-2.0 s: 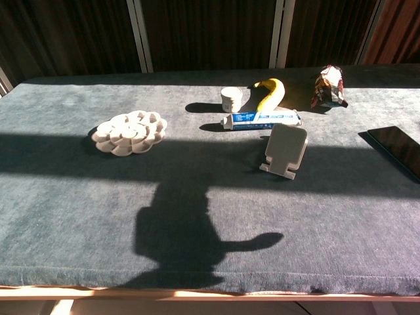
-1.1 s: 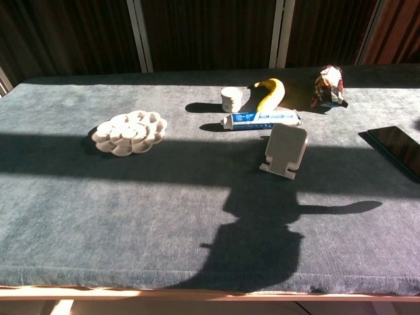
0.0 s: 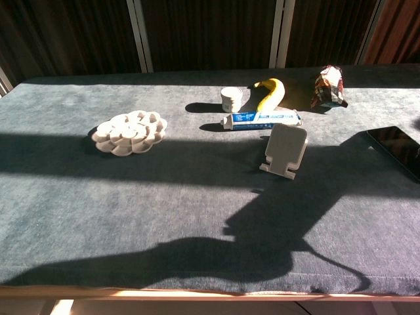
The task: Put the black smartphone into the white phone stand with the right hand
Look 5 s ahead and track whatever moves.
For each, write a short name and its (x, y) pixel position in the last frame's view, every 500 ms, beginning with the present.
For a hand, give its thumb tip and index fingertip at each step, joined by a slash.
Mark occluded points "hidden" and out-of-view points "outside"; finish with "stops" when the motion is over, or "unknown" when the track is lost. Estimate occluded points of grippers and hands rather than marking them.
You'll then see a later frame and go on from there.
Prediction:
black smartphone: (407, 153) (406, 153) (390, 154) (379, 161) (371, 171) (371, 171) (371, 171) (371, 171) (371, 172) (370, 173) (368, 178)
right five-fingered robot hand: outside (419, 142)/(411, 138) (409, 140)/(384, 136) (390, 148)/(363, 143) (384, 166)/(348, 150) (399, 184)/(360, 136) (401, 183)/(365, 146) (399, 187)/(373, 156) (398, 188)/(371, 158) (397, 189)/(370, 159) (396, 192)/(369, 164)

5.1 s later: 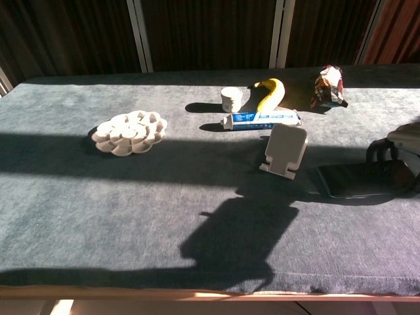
black smartphone: (367, 179) (366, 169) (369, 147) (362, 124) (325, 103) (313, 107) (299, 126) (291, 134) (294, 133) (296, 133) (298, 133)
right five-fingered robot hand: (396, 193)/(369, 165) (393, 183)/(367, 152) (395, 159)/(369, 125) (394, 126)/(362, 100) (358, 97)/(317, 80) (344, 95)/(300, 84) (326, 111)/(283, 105) (318, 119)/(274, 114) (320, 120)/(274, 114) (324, 119)/(268, 113) (327, 118)/(257, 108)

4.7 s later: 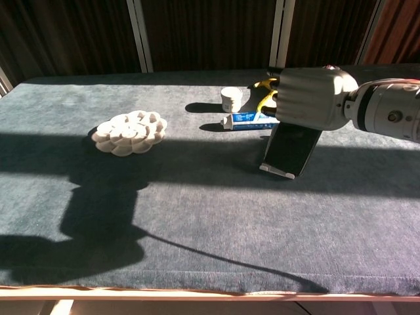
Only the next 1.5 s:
right five-fingered robot hand: (325, 119)/(264, 112) (329, 117)/(253, 106) (364, 121)/(303, 52) outside

